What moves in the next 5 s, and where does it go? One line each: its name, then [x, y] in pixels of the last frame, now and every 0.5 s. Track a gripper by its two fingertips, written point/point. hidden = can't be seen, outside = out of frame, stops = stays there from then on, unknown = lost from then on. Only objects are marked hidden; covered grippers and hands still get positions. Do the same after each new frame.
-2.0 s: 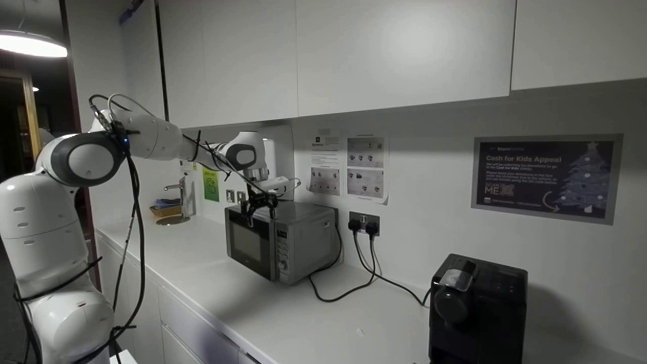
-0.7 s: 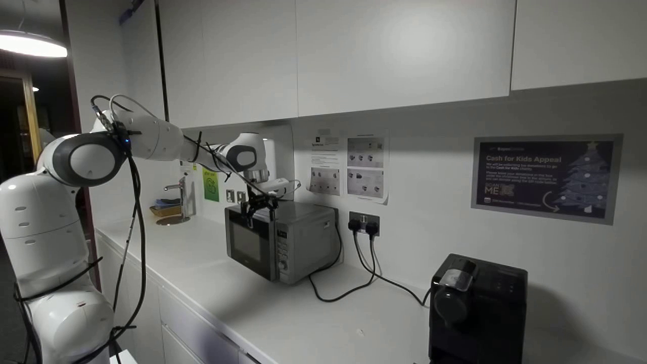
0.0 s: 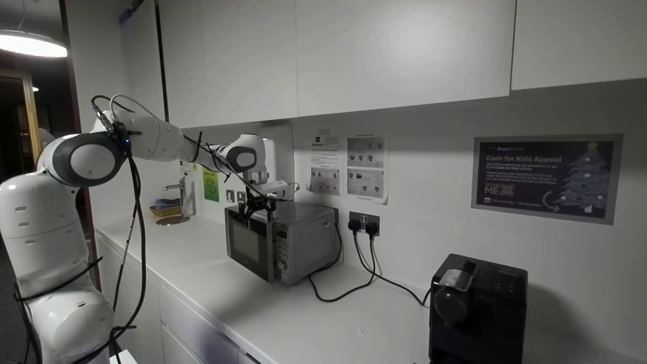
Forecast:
gripper: [269, 223]/[250, 229] [265, 224]/[244, 229] [262, 224]/[241, 228] [262, 224]/[240, 228] [260, 226]/[237, 229] [259, 225]/[236, 228] [256, 225]/[233, 227] [254, 225]/[231, 226] stops

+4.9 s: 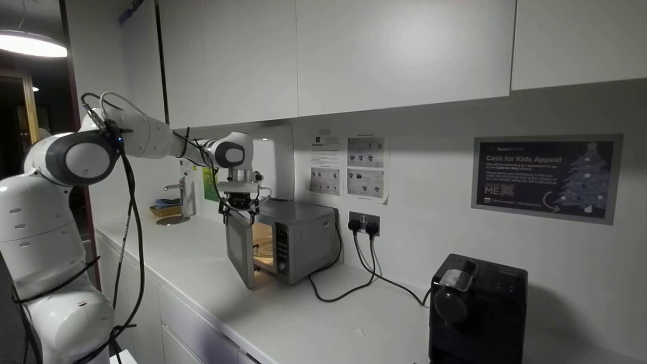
microwave door: [239, 246] [238, 247] [237, 247] [236, 247] [235, 248] [233, 248] [232, 248] [230, 248] [226, 249] stops
gripper: [251, 226]/[228, 226] [249, 224]/[226, 224] [246, 225]/[224, 224] [244, 227]/[222, 225] [243, 227]/[221, 225] [240, 228]/[218, 225] [238, 228]/[216, 225] [234, 227]/[213, 224] [229, 227]/[206, 224] [224, 229]/[201, 226] [220, 229]/[197, 227]

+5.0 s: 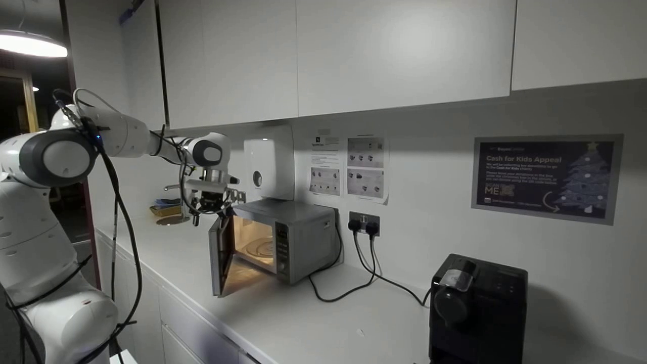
gripper: [220, 229]/[197, 227] [219, 229]/[196, 227] [217, 229]/[195, 227] [215, 229]/[192, 227] stops

